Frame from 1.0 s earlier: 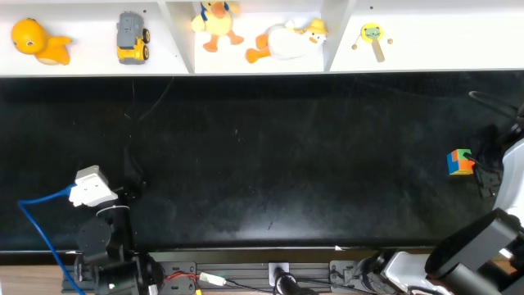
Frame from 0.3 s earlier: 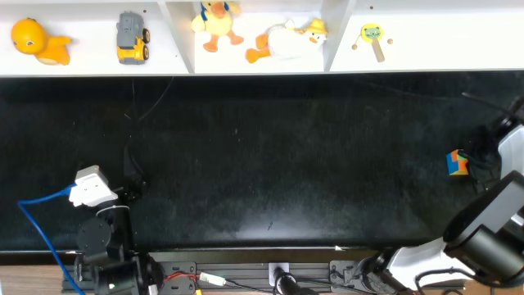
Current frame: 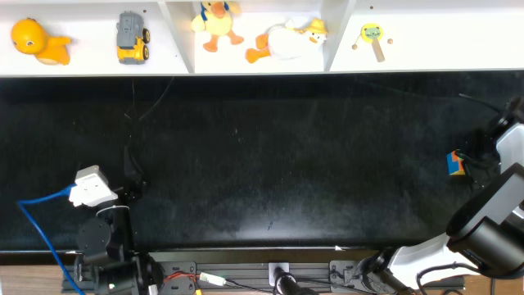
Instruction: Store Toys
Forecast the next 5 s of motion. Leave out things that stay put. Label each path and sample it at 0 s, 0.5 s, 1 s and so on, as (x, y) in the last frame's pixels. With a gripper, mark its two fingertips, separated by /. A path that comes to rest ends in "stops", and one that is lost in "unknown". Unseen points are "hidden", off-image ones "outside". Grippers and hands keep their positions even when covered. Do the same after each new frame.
multicolored puzzle cube: (461, 162) (461, 165) (467, 160) hidden hidden (483, 70) (480, 48) (464, 47) (456, 29) (452, 34) (451, 34)
robot's right gripper: (459, 154)/(476, 185) (461, 158)/(472, 178) (467, 154)/(479, 171) (498, 111)/(518, 127) (490, 54)/(514, 58) (472, 62)/(497, 63) (468, 41)/(493, 39) (455, 37)/(477, 36) (447, 21)/(468, 18) (444, 26)/(464, 23) (435, 27)/(471, 28)

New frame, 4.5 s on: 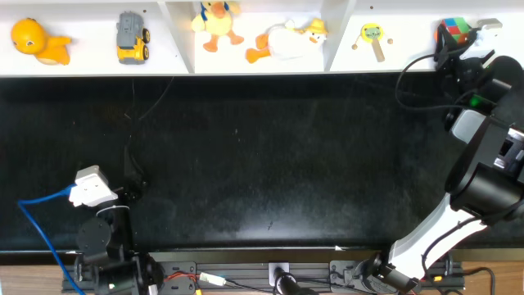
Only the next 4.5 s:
robot's right gripper: (444, 26)/(464, 23) (435, 27)/(471, 28) (440, 49)/(485, 48) (412, 120)/(462, 117) (405, 129)/(452, 127) (387, 139)/(440, 126) (364, 149)/(413, 142) (347, 152)/(390, 143) (346, 152)/(386, 145) (346, 152)/(386, 145)

